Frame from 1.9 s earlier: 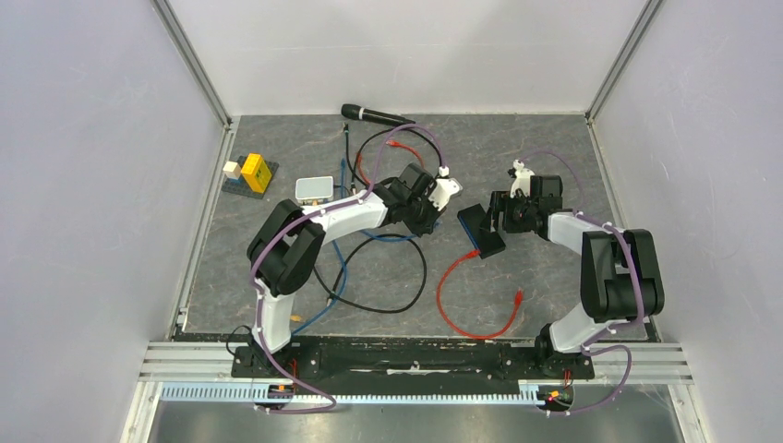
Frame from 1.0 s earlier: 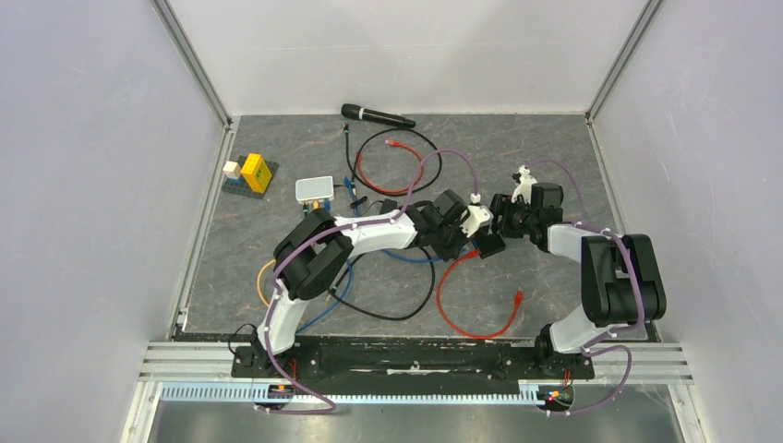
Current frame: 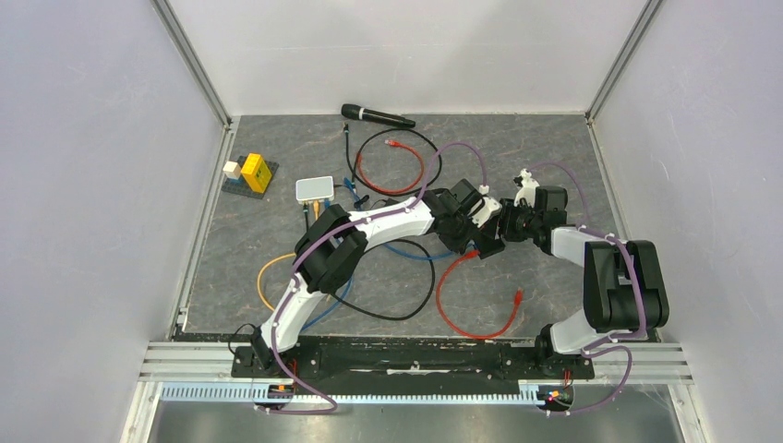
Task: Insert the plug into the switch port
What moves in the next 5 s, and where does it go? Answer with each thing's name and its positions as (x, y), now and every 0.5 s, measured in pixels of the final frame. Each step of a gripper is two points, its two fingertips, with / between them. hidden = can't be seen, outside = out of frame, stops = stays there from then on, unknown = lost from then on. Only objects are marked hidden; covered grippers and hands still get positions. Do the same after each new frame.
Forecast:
robot's left gripper: (462, 252)/(462, 252) (459, 252)/(459, 252) (460, 252)/(460, 252) (459, 252)/(459, 252) (457, 252)/(459, 253) (453, 252)/(455, 254) stops

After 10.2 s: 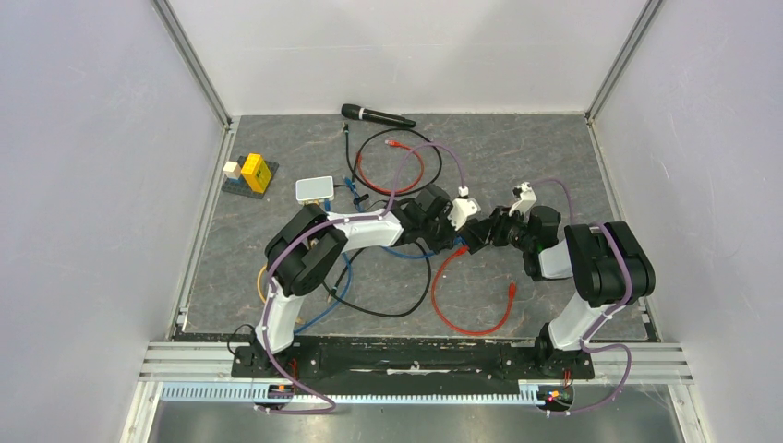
robot's left gripper: (454, 244)/(454, 244) (455, 246)/(455, 246) (454, 243)/(454, 243) (452, 244)/(452, 244) (457, 233)/(460, 242) (446, 236)/(449, 247) (443, 248)/(445, 259) (444, 253)/(444, 253) stops

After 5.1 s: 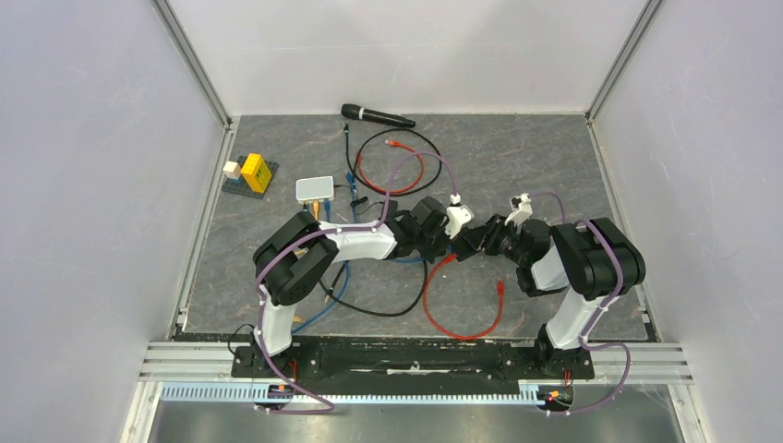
red ethernet cable: (462, 300) (463, 300) (463, 300) (467, 300) (476, 300) stops
robot's left gripper: (446, 251)/(446, 251) (447, 251)/(447, 251) (447, 251)/(447, 251) (448, 251)/(448, 251) (451, 250)/(451, 250) (466, 216)/(478, 239) (405, 158)/(425, 173) (380, 162)/(397, 166) (350, 168)/(360, 167) (360, 170)/(366, 169) (363, 169)/(364, 169)
robot's right gripper: (460, 237)/(467, 238) (460, 237)/(467, 238) (461, 236)/(468, 237) (462, 236)/(468, 238) (465, 227)/(472, 232) (481, 221)/(494, 229) (480, 220)/(497, 221) (467, 229)/(484, 227) stops

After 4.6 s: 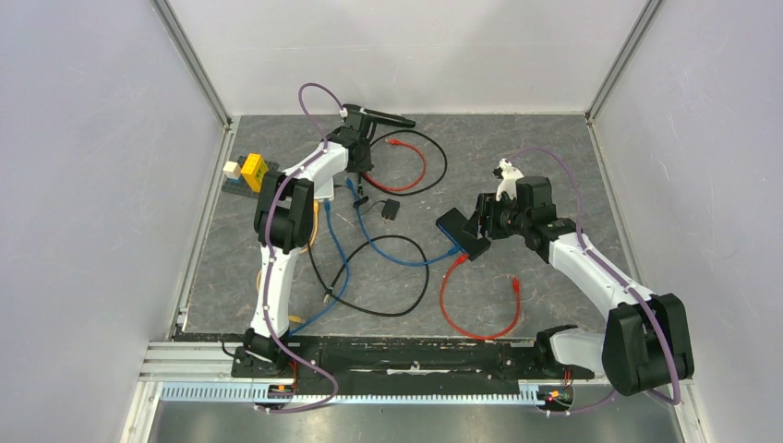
robot's left gripper: (361, 170)/(366, 169) (364, 169)/(364, 169) (366, 170)/(366, 170) (377, 171)/(377, 171) (382, 177)/(382, 177) (383, 179)/(383, 179) (379, 175)/(379, 175) (384, 177)/(384, 177) (384, 174)/(386, 172) (343, 176)/(362, 169) (324, 184)/(348, 181)
robot's right gripper: (464, 227)/(480, 226) (464, 226)/(479, 224) (463, 215)/(478, 212) (424, 199)/(440, 189) (379, 209)/(393, 196) (387, 198)/(389, 196) (387, 196)/(390, 194) (385, 190)/(387, 189) (393, 185)/(394, 185) (391, 204)/(402, 194) (387, 212)/(395, 205)

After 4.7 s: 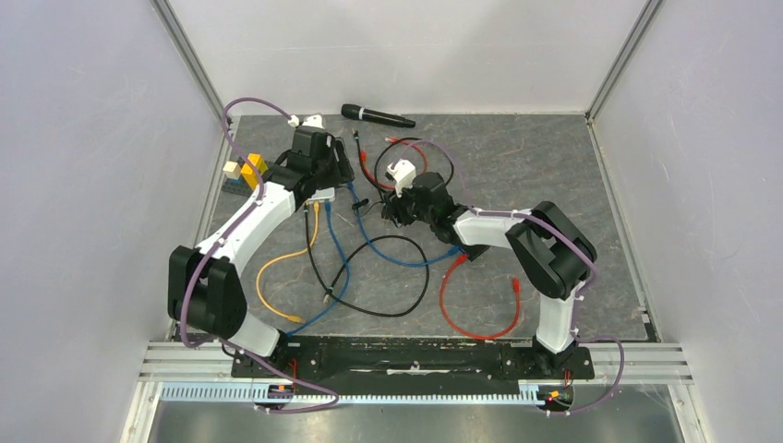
black ethernet cable: (405, 166) (405, 171) (405, 176) (405, 180) (406, 183) (408, 184) (406, 185) (399, 190) (393, 194) (390, 203) (391, 209)
robot's left gripper: (328, 178)/(351, 172) (324, 185)/(347, 183) (359, 179)/(372, 196) (408, 188)/(408, 212) (419, 213)/(414, 231) (422, 211)/(421, 218) (424, 211)/(424, 211) (423, 203)/(423, 203) (416, 226)/(416, 226) (422, 245)/(422, 245) (427, 250)/(427, 250)
robot's right gripper: (386, 210)/(397, 201) (390, 212)/(394, 208) (403, 188)/(404, 188) (429, 214)/(430, 214) (432, 221)/(433, 221) (433, 222)/(433, 222) (436, 215)/(440, 214) (469, 191)/(485, 189) (470, 208)/(487, 207) (468, 211)/(482, 210) (464, 218)/(477, 217)

